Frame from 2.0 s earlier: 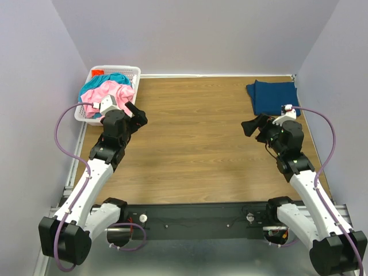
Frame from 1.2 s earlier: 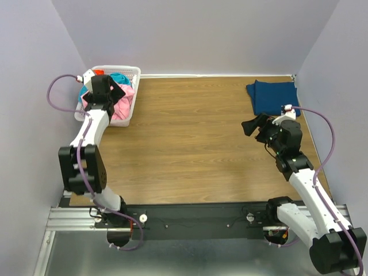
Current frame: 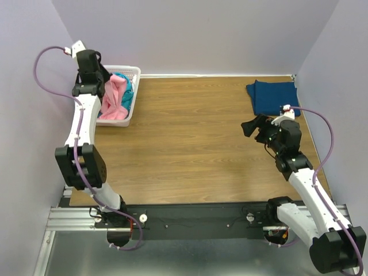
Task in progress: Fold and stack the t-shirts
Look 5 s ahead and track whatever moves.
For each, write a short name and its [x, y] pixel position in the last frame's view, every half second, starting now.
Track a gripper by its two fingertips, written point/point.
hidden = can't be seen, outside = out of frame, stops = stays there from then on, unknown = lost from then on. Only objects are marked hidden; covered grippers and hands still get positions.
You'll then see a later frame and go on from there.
pink t-shirt: [112, 98] [110, 72] [175, 68] [206, 133] [208, 149] [208, 150] [208, 150] [207, 150] [206, 146] [201, 130] [190, 87]
robot's left gripper: [103, 71]/[103, 71] [96, 35]/[96, 35] [162, 32]/[162, 32] [152, 102]/[166, 100] [143, 143]/[157, 138] [156, 158]/[168, 155] [163, 156]/[163, 156] [159, 153]/[159, 153] [156, 152]/[156, 152] [153, 105]/[153, 105] [135, 51]/[135, 51]
robot's right gripper: [243, 123]/[259, 128] [245, 123]/[261, 127] [246, 122]/[262, 126] [248, 124]/[264, 129] [243, 146]/[259, 155] [241, 165]/[256, 175] [236, 172]/[252, 181] [221, 188]/[240, 189] [232, 190]/[234, 191] [243, 126]/[243, 126] [267, 69]/[267, 69]

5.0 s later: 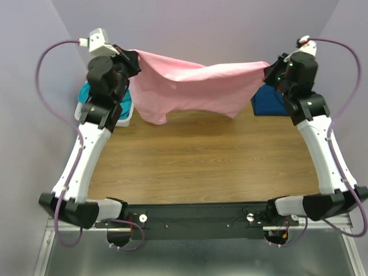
pink t-shirt: [190, 87] [185, 84] [191, 91] [194, 91] [195, 109] [195, 117] [195, 117] [195, 118] [193, 119] [194, 125] [196, 133]
robot's left gripper: [135, 51]/[135, 51] [88, 38]/[88, 38] [131, 16]/[131, 16] [138, 55]/[138, 55] [144, 108]/[144, 108] [148, 131]/[161, 127] [155, 152]/[168, 148] [166, 149]/[166, 149] [160, 148]/[160, 148] [155, 158]/[155, 158] [155, 171]/[155, 171]
robot's right gripper: [267, 68]/[267, 68] [298, 53]/[298, 53] [275, 48]/[275, 48] [278, 68]/[278, 68] [263, 116]/[263, 116] [249, 137]/[268, 142] [249, 132]/[266, 139] [253, 133]/[268, 143] [254, 137]/[255, 138] [258, 148]/[258, 148] [257, 162]/[261, 166]

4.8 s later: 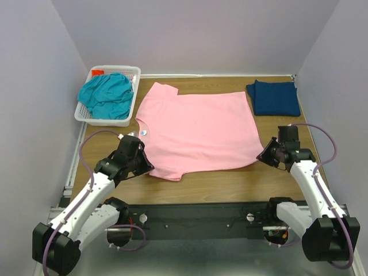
robot's left gripper: [154, 167]/[154, 167] [158, 174]/[159, 174] [150, 173]/[167, 166] [151, 151]/[167, 143] [149, 154]/[164, 147] [149, 154]/[164, 147] [146, 130]/[162, 123] [153, 108]/[169, 103] [153, 103]/[168, 99] stops
robot's right gripper: [258, 157]/[260, 159] [253, 157]/[269, 169] [231, 151]/[247, 158] [167, 184]/[180, 173] [168, 191]/[180, 180] [178, 198]/[190, 187] [206, 127]/[225, 128] [227, 102]/[243, 107] [229, 103]/[244, 107] [232, 101]/[247, 105] [232, 99]/[248, 103]

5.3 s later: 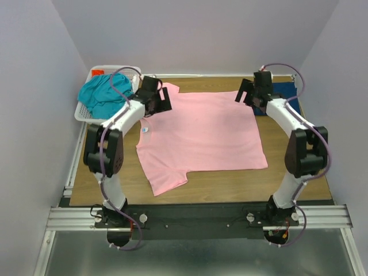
pink t-shirt: [196, 134] [196, 134] [196, 134] [196, 134] [196, 133] [197, 132] [197, 132] [197, 132] [197, 131] [197, 128] [196, 124]
robot's left gripper: [152, 113]/[169, 109] [164, 178]/[182, 176] [161, 193]/[176, 188] [162, 189]/[172, 184] [165, 184]/[165, 184] [166, 179]/[166, 179] [166, 176]/[166, 176] [165, 174]/[165, 174] [163, 170]/[163, 170] [163, 156]/[163, 156] [161, 142]/[161, 142]
robot's right gripper: [237, 100]/[254, 105] [242, 119]/[259, 127] [242, 123]/[259, 131] [242, 125]/[259, 132] [246, 133]/[262, 142] [250, 153]/[264, 165] [252, 159]/[263, 172] [257, 162]/[261, 167] [260, 163]/[260, 163] [260, 155]/[260, 155] [257, 144]/[257, 144]

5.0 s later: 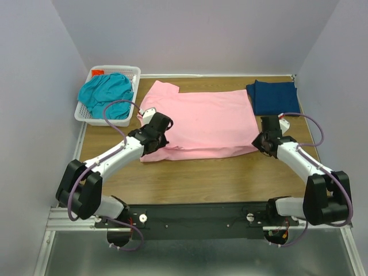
pink t-shirt: [196, 124] [196, 122] [195, 121] [195, 121] [195, 122] [195, 128] [197, 135] [197, 138] [198, 144] [199, 149] [199, 152]
robot's left gripper: [161, 142]/[161, 142] [159, 134]/[159, 134] [153, 129]/[166, 126] [151, 137]/[167, 133] [152, 148]/[168, 143] [147, 158]/[163, 152] [147, 169]/[163, 162] [161, 135]/[178, 129] [162, 147]/[178, 142] [160, 151]/[177, 145] [152, 106]/[168, 100]
robot's right gripper: [257, 144]/[257, 144] [254, 138]/[254, 138] [248, 128]/[256, 134] [232, 124]/[248, 130] [228, 137]/[244, 142] [230, 142]/[247, 148] [233, 152]/[250, 158] [228, 135]/[245, 140] [230, 146]/[247, 151] [231, 149]/[247, 155] [230, 126]/[247, 133]

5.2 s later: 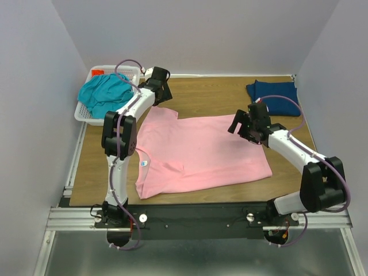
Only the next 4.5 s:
pink t-shirt: [199, 153] [199, 153] [199, 153] [199, 153] [199, 153] [199, 153] [199, 153] [199, 152] [199, 145] [199, 145]
robot's left gripper: [150, 104]/[165, 99] [151, 109]/[158, 107] [154, 108]/[154, 108] [154, 111]/[154, 111] [154, 107]/[154, 107] [153, 108]/[153, 108] [153, 109]/[153, 109] [154, 106]/[154, 106] [156, 93]/[156, 93] [154, 110]/[154, 110]
robot's right gripper: [229, 130]/[246, 137] [230, 131]/[246, 137] [235, 123]/[251, 130] [236, 102]/[252, 108] [240, 107]/[254, 111] [244, 109]/[250, 111] [246, 112]/[252, 114] [249, 112]/[249, 112] [248, 103]/[248, 103] [249, 109]/[249, 109]

